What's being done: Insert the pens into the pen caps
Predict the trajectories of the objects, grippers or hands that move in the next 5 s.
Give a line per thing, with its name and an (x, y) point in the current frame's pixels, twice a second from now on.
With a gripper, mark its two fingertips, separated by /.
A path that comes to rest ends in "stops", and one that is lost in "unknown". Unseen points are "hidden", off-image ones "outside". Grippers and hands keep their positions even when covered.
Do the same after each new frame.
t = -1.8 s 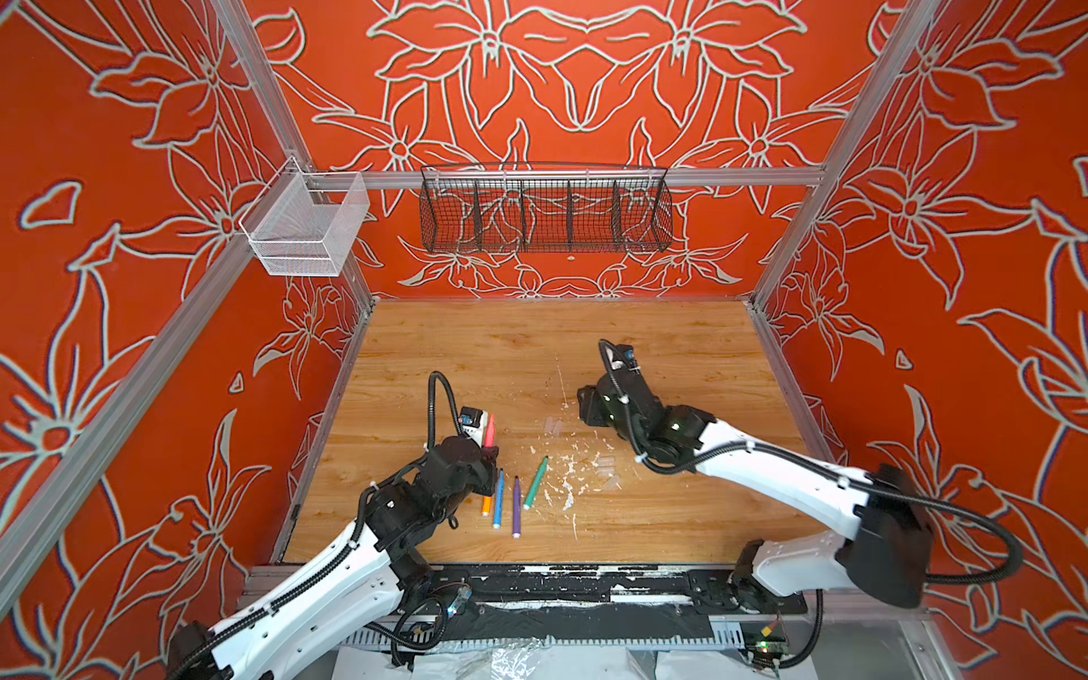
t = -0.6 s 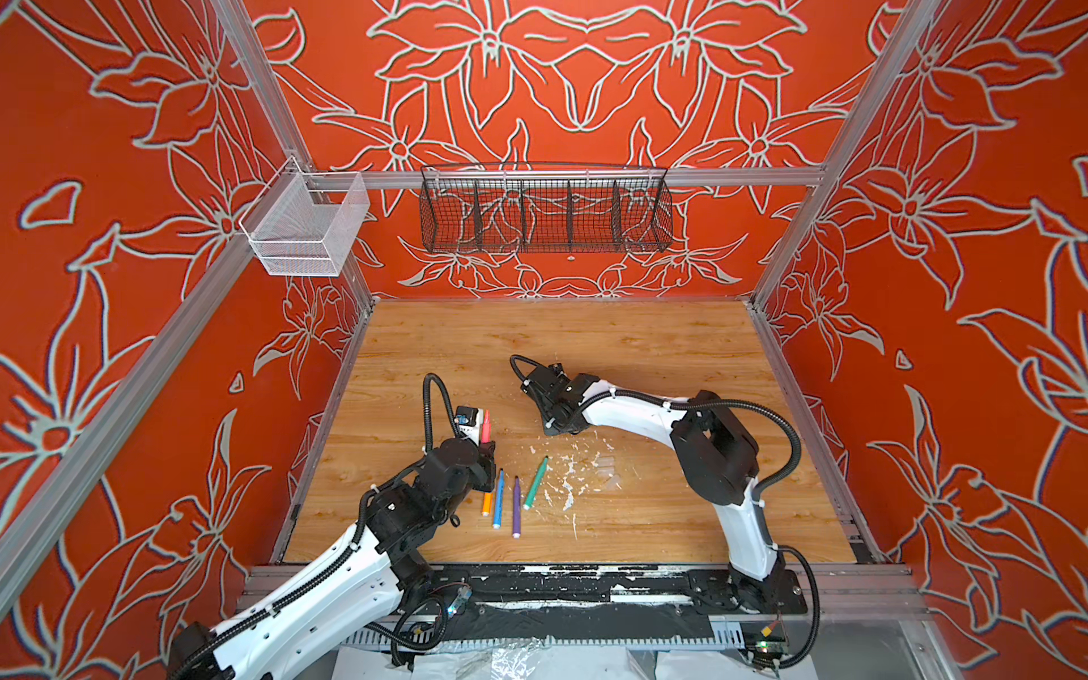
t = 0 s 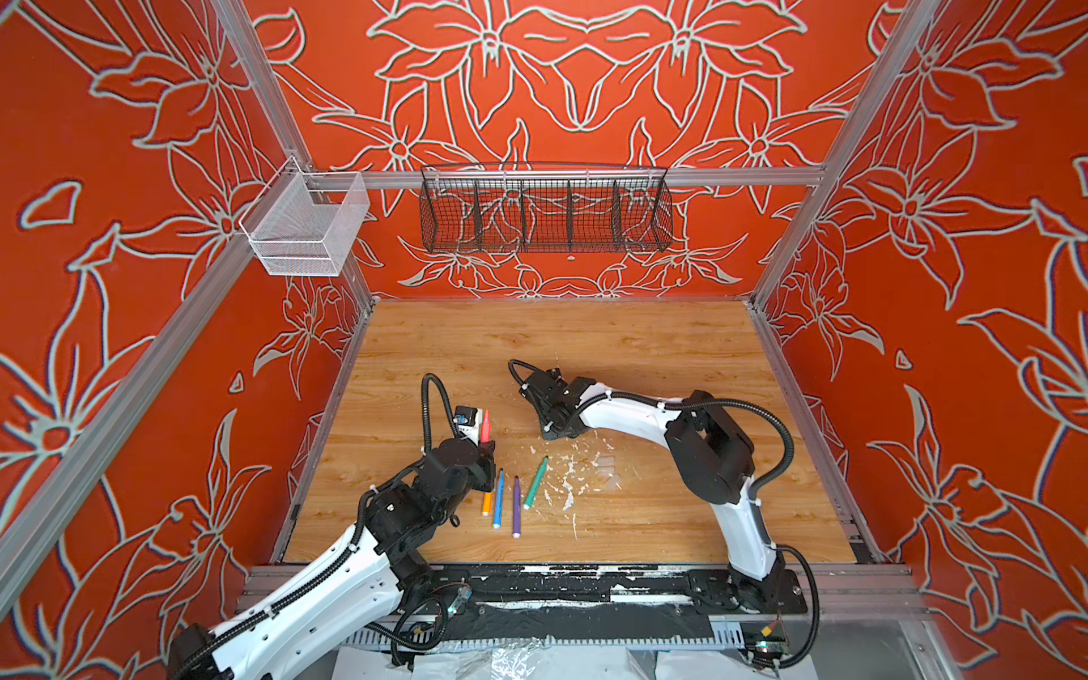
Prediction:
pink pen: (486, 440) (485, 439) (484, 439) (486, 439) (507, 438) (548, 434) (573, 430) (581, 427) (582, 425) stops
left gripper: (479, 447)/(493, 447) (479, 446)/(492, 446) (479, 445)/(491, 445) (479, 445)/(492, 445) (500, 444)/(513, 446) (540, 442)/(555, 445) (565, 438)/(580, 442) (573, 436)/(588, 439) (574, 433)/(589, 437) stops
right gripper: (547, 435)/(564, 432) (549, 434)/(563, 432) (551, 433)/(561, 432) (553, 431)/(563, 430) (572, 420)/(580, 422) (596, 398)/(600, 404) (598, 381)/(599, 388) (591, 379)/(590, 386) stops

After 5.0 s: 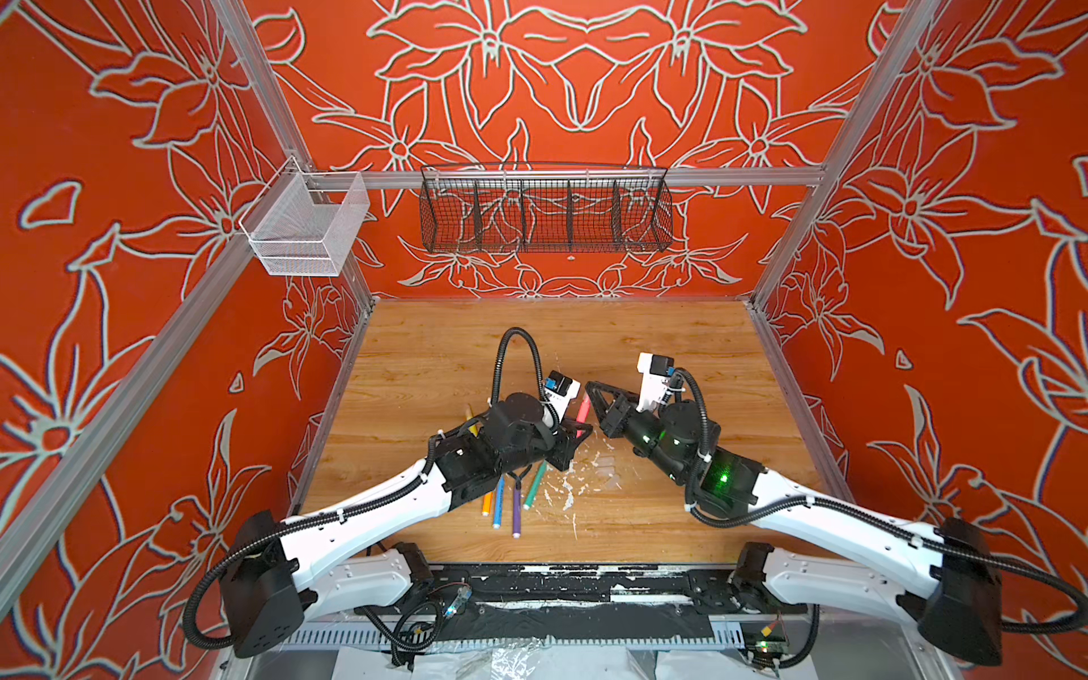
right gripper: (588, 382)/(587, 389) (604, 398)/(592, 405) (610, 385)/(597, 389) (596, 382)/(583, 386) (592, 380)/(583, 384) (597, 378)/(589, 383) (600, 376)/(593, 383) (598, 378)/(591, 385) (594, 380)/(588, 387) (590, 381)/(585, 389) (597, 388)/(589, 393)

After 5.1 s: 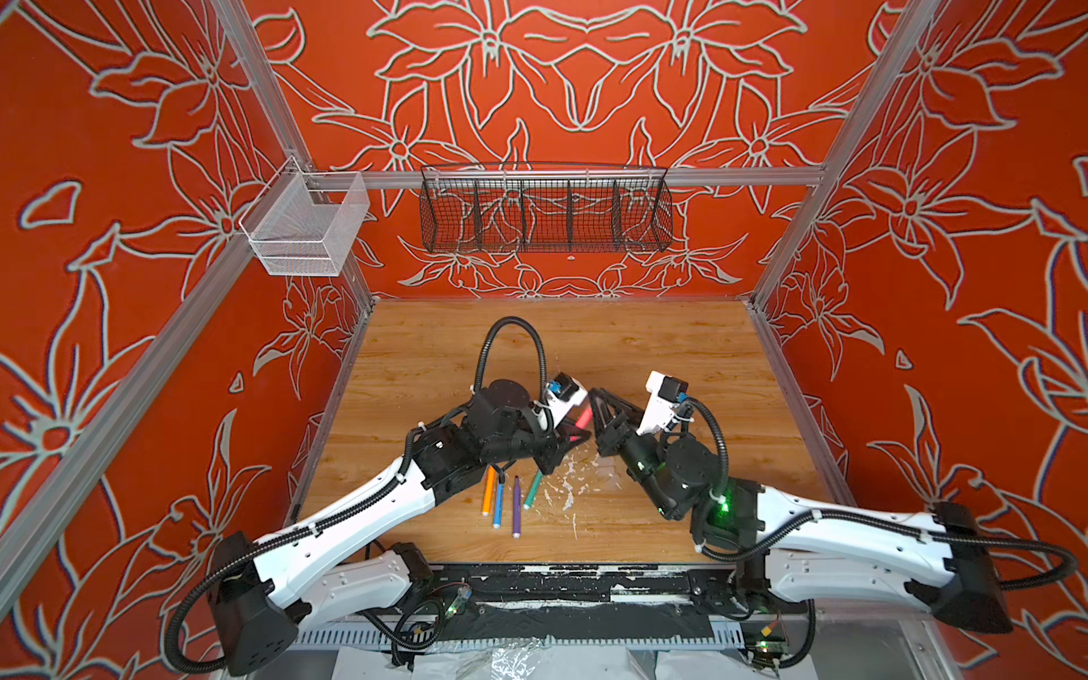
pink pen: (578, 425) (478, 401) (472, 413) (466, 424) (461, 435) stops
clear pen cap: hidden (481, 379) hidden hidden hidden hidden hidden (452, 416) stops
left gripper: (569, 428)/(583, 435) (473, 408)/(486, 408) (466, 419)/(481, 418) (460, 431)/(475, 428) (454, 442)/(469, 439) (478, 457)/(497, 456) (505, 473)/(524, 475) (523, 482)/(541, 485) stops
right gripper: (598, 389)/(590, 394) (687, 399)/(656, 403) (691, 404)/(667, 411) (696, 409)/(678, 419) (700, 413)/(688, 427) (678, 403)/(665, 412) (654, 392)/(640, 396) (632, 382)/(618, 383) (640, 385)/(627, 386) (655, 393)/(642, 392) (659, 398)/(646, 395)

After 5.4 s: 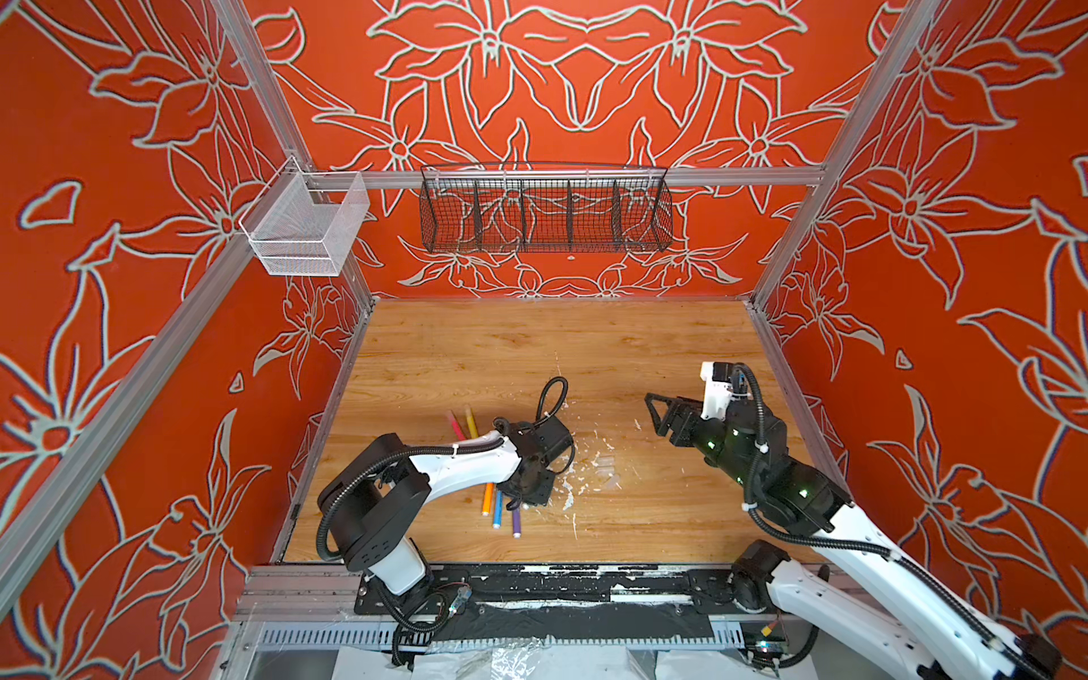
green pen: (536, 483) (536, 483) (536, 483) hidden (560, 412) (561, 424) (561, 425) (561, 425) (560, 425) (557, 423) (552, 418)
left gripper: (527, 490)/(541, 493) (527, 488)/(541, 491) (530, 480)/(544, 483) (545, 444)/(557, 446) (551, 428)/(563, 429) (554, 432)/(566, 434) (554, 433)/(566, 435) (554, 433)/(566, 435) (553, 433)/(566, 435) (551, 430)/(564, 433) (546, 425)/(559, 427)
right gripper: (661, 399)/(648, 396) (661, 400)/(648, 398) (659, 402)/(646, 399) (641, 406)/(629, 404) (594, 403)/(583, 405) (574, 394)/(564, 398) stops

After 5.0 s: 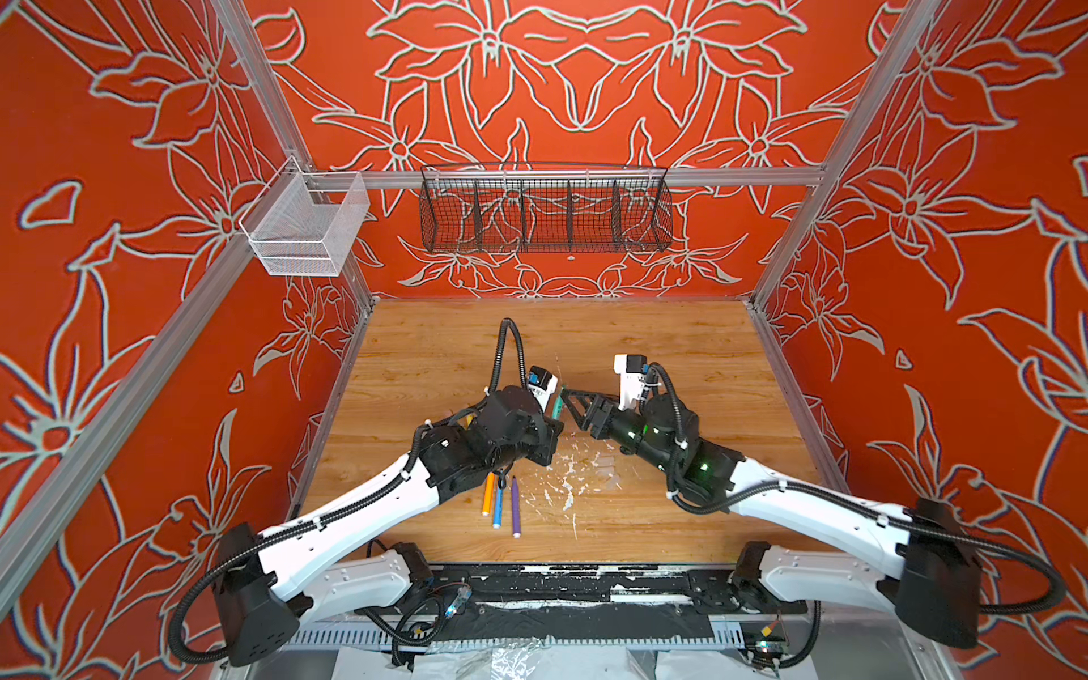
green pen: (552, 418) (471, 423) (472, 433) (471, 437) (471, 437) (473, 437) (474, 437) (474, 437) (474, 437) (497, 437) (556, 439)
left gripper: (546, 425)/(559, 427) (466, 433)/(479, 433) (467, 441)/(480, 441) (464, 445)/(478, 445) (464, 445)/(478, 445) (466, 445)/(480, 445) (468, 445)/(481, 445) (468, 445)/(481, 445) (468, 445)/(481, 445) (490, 445)/(504, 447) (547, 445)/(561, 450)
right gripper: (575, 391)/(563, 393) (602, 393)/(590, 393) (548, 396)/(554, 412) (532, 426)/(553, 421) (534, 430)/(556, 425) (537, 428)/(556, 424) (540, 428)/(555, 424) (542, 430)/(554, 427) (543, 431)/(553, 429) (559, 420)/(567, 420) (598, 390)/(598, 396)

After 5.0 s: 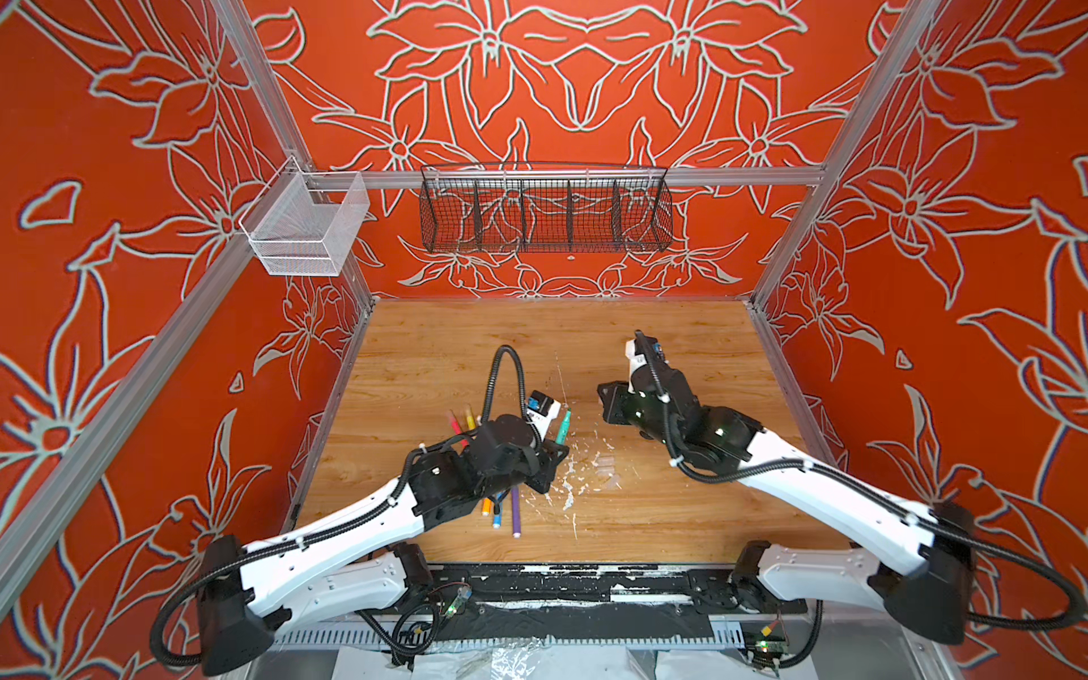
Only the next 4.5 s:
green pen: (559, 439) (590, 437) (594, 435) (595, 434) (594, 433) (592, 431) (591, 427) (587, 418) (582, 413) (582, 423)
left gripper: (551, 445)/(564, 450) (581, 446)/(594, 451) (585, 443)/(598, 448) (585, 442)/(598, 447) (584, 441)/(598, 446) (583, 440)/(597, 445) (582, 435)/(596, 440) (578, 426)/(591, 432) stops

